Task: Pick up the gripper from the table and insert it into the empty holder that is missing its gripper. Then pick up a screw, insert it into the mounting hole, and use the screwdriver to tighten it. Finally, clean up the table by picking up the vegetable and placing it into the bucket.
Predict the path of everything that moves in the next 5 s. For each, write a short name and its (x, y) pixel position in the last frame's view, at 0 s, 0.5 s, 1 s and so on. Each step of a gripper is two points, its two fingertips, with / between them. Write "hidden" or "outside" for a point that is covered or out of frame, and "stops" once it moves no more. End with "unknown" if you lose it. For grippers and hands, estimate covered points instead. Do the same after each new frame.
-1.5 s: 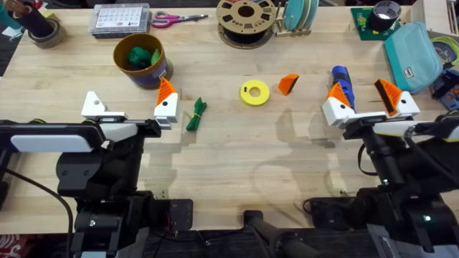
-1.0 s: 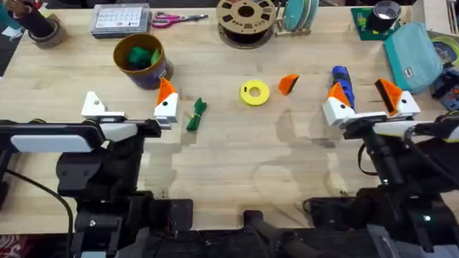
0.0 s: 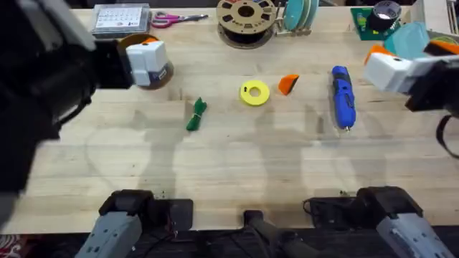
left gripper: (63, 43)/(153, 38) (95, 60)/(168, 62) (126, 77)/(182, 86) (156, 90)/(204, 109) (165, 97)/(208, 118) (161, 79)/(205, 102) (155, 55)/(200, 79) (149, 32)/(195, 57) (149, 33)/(202, 58) (149, 34)/(209, 59) (148, 32)/(214, 58)
right gripper: (374, 46)/(430, 42) (361, 60)/(415, 56) (348, 73)/(399, 70) (346, 76)/(396, 73) stops

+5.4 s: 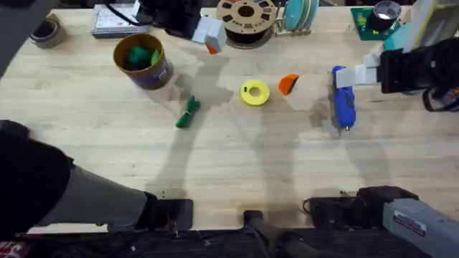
left gripper: (143, 23)/(214, 54) (108, 13)/(192, 39) (90, 15)/(180, 28) (91, 26)/(181, 27) (106, 37)/(191, 47) (129, 57)/(204, 73) (154, 80)/(218, 99) (169, 91)/(227, 122) (182, 97)/(235, 143) stops

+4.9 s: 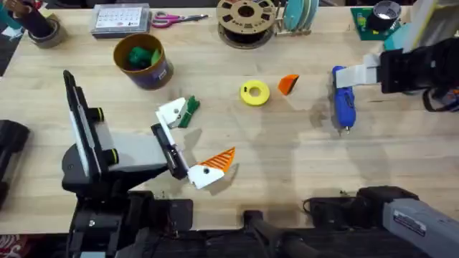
right gripper: (346, 79)/(396, 75) (346, 80)/(396, 76) (345, 81)/(395, 77) (336, 85)/(387, 78) (309, 82)/(356, 68) (309, 75)/(352, 57) (298, 75)/(337, 56) (286, 78)/(323, 59) (278, 84)/(313, 67) (281, 84)/(315, 70) (278, 90)/(309, 78)

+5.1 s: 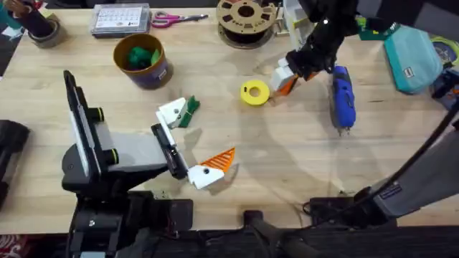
orange gripper finger piece: (288, 84) (288, 85) (288, 83) (274, 60) (256, 32) (244, 27) (238, 56) (231, 85) (220, 100) (213, 113) (210, 110)
right gripper: (278, 92)/(307, 80) (284, 86)/(299, 80) (289, 83)/(297, 80) (273, 59)/(279, 59) (253, 30)/(256, 34) (239, 24)/(241, 31) (236, 53)/(239, 60) (233, 82)/(236, 90) (226, 96)/(229, 104) (220, 108)/(224, 116) (218, 105)/(222, 113)

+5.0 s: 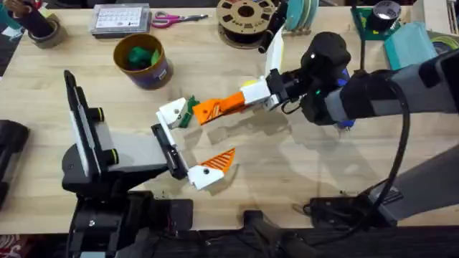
orange gripper finger piece: (210, 110) (214, 114) (209, 117) (206, 117) (204, 117) (201, 120) (199, 119) (199, 119) (197, 119) (195, 118) (191, 115)
right gripper: (218, 105)/(222, 113) (221, 110)/(224, 118) (217, 112)/(220, 120) (214, 112)/(218, 120) (213, 112)/(217, 120) (210, 115)/(214, 123) (208, 114)/(212, 122) (208, 113)/(212, 122) (206, 114)/(210, 122) (204, 113)/(208, 121) (198, 109)/(202, 118)

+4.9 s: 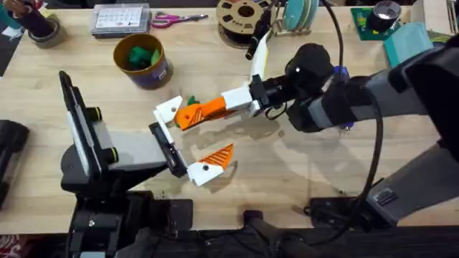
right gripper: (199, 110)/(203, 118) (194, 107)/(199, 116) (190, 104)/(195, 114) (189, 104)/(194, 113) (189, 104)/(194, 113) (189, 104)/(194, 113) (187, 103)/(194, 115) (185, 101)/(194, 118) (191, 97)/(202, 113) (231, 49)/(230, 72) (257, 61)/(268, 75)

